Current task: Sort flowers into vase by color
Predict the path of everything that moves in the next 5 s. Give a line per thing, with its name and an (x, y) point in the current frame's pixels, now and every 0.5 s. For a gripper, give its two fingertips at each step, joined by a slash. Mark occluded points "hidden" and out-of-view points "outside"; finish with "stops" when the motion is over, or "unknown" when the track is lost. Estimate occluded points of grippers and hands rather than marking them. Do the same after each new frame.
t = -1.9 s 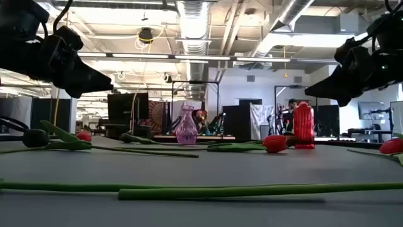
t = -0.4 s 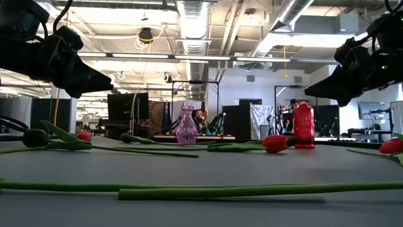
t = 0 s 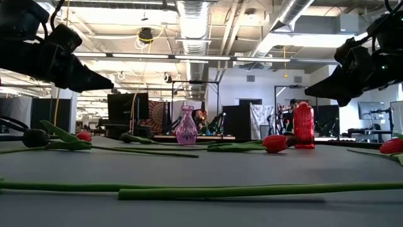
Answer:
red tulip: (394, 146) (394, 146) (394, 146) (394, 146) (394, 146) (394, 146) (394, 146) (394, 147) (392, 141) (376, 102) (320, 37)
robot's left gripper: (112, 87)/(109, 86) (111, 88)/(109, 84) (113, 85)/(113, 76) (124, 49)/(124, 43) (146, 33)/(146, 30) (158, 43)/(158, 41) (158, 46)/(158, 44) (158, 48)/(158, 45) stops
robot's right gripper: (305, 95)/(305, 96) (305, 95)/(305, 96) (302, 85)/(302, 86) (302, 68)/(302, 70) (319, 57)/(323, 66) outside outside outside outside outside (306, 16)/(307, 16)

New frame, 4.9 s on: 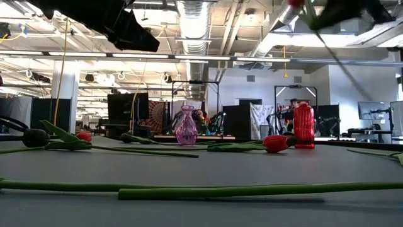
red tulip: (322, 39) (308, 31) (294, 22) (298, 34) (301, 46) (299, 59) (302, 78) (302, 88) stops
robot's left gripper: (157, 50)/(158, 46) (156, 50)/(158, 46) (159, 45)/(161, 41) (157, 48)/(159, 45) (157, 50)/(158, 47) (157, 50)/(158, 47) (155, 53)/(157, 49) (156, 53)/(157, 49) (159, 56)/(158, 51) (184, 99)/(181, 101) (209, 137)/(210, 140)
robot's right gripper: (309, 25)/(310, 25) (320, 22)/(320, 22) (289, 20)/(289, 20) (297, 32)/(297, 32) (299, 39)/(300, 39) (293, 54)/(295, 55) (299, 71)/(306, 72) (304, 75)/(313, 79) (311, 58)/(317, 70) (321, 59)/(323, 74) (325, 63)/(326, 74)

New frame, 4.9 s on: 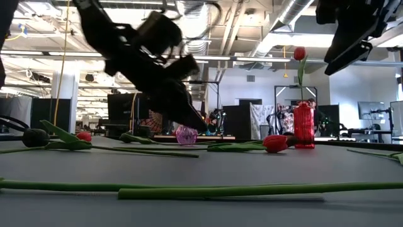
red tulip: (220, 147) (220, 147) (219, 130) (217, 88) (214, 46) (206, 19) (206, 17) (207, 17) (207, 18) (207, 18) (209, 20)
robot's left gripper: (207, 129)/(206, 132) (204, 153)/(205, 154) (202, 155)/(202, 155) (214, 114)/(214, 114) (215, 54)/(215, 54) (212, 5)/(212, 5) (213, 6)/(213, 6) (213, 6)/(213, 6) (213, 7)/(213, 7) (214, 7)/(214, 7) (214, 13)/(214, 11)
robot's right gripper: (325, 63)/(326, 75) (324, 61)/(325, 71) (322, 61)/(323, 71) (320, 56)/(321, 68) (320, 57)/(321, 68) outside/(253, 16) outside outside/(226, 6) outside/(214, 13) outside/(213, 5) outside/(214, 1)

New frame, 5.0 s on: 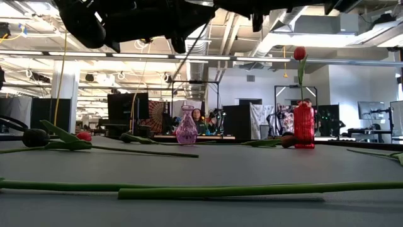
red tulip: (209, 20) (256, 23) (291, 25) (302, 31) (305, 40) (304, 52) (304, 63) (303, 71) (302, 76) (300, 81) (300, 81)
robot's left gripper: (214, 13)/(214, 11) (196, 45)/(198, 38) (192, 52)/(194, 46) (192, 52)/(194, 46) (192, 52)/(194, 46) (192, 53)/(194, 46) (191, 56)/(193, 50) (191, 56)/(193, 50) (191, 56)/(193, 50) (191, 58)/(191, 52) (161, 93)/(155, 87)
robot's right gripper: outside/(214, 1) (260, 11)/(261, 12) (288, 26)/(289, 27) (299, 29)/(300, 29) (298, 37)/(299, 38) (297, 48)/(298, 48) (298, 62)/(302, 62) (304, 71)/(315, 72) (314, 74)/(325, 76) (317, 54)/(326, 62) (328, 29)/(332, 45)

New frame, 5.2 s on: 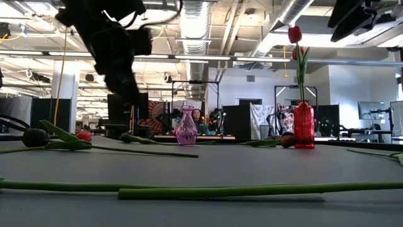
red tulip: (60, 141) (60, 141) (60, 141) (62, 141) (79, 138) (117, 100) (140, 32) (160, 19) (167, 21) (174, 24) (175, 24)
dark tulip: (101, 145) (101, 145) (101, 145) (101, 145) (106, 145) (135, 141) (145, 149) stops
robot's left gripper: (137, 107)/(137, 100) (89, 120)/(99, 122) (66, 134)/(78, 137) (69, 146)/(80, 147) (89, 143)/(90, 143) (145, 91)/(145, 91) (151, 8)/(151, 8) outside outside outside outside
robot's right gripper: (330, 27)/(333, 42) (321, 43)/(319, 51) (319, 51)/(315, 56) (318, 50)/(314, 55) (321, 49)/(317, 56) (323, 48)/(318, 55) outside/(263, 10) outside outside/(179, 4) outside/(172, 5) outside/(171, 5)

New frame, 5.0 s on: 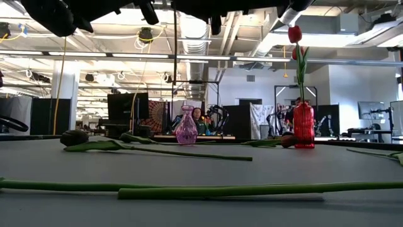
red tulip: (175, 24) (178, 24) (233, 23) (282, 23) (305, 27) (328, 30) (319, 41) (312, 47) (312, 50) (311, 52) (310, 55)
robot's left gripper: outside outside outside (169, 25)/(169, 16) (170, 29)/(170, 21) stops
robot's right gripper: outside/(171, 5) (173, 0)/(174, 1) outside (278, 6)/(278, 6) (316, 5)/(316, 5) (325, 31)/(325, 31) (315, 40)/(315, 40) (309, 47)/(309, 47) (309, 50)/(310, 50) (308, 52)/(309, 52) (308, 55)/(309, 56)

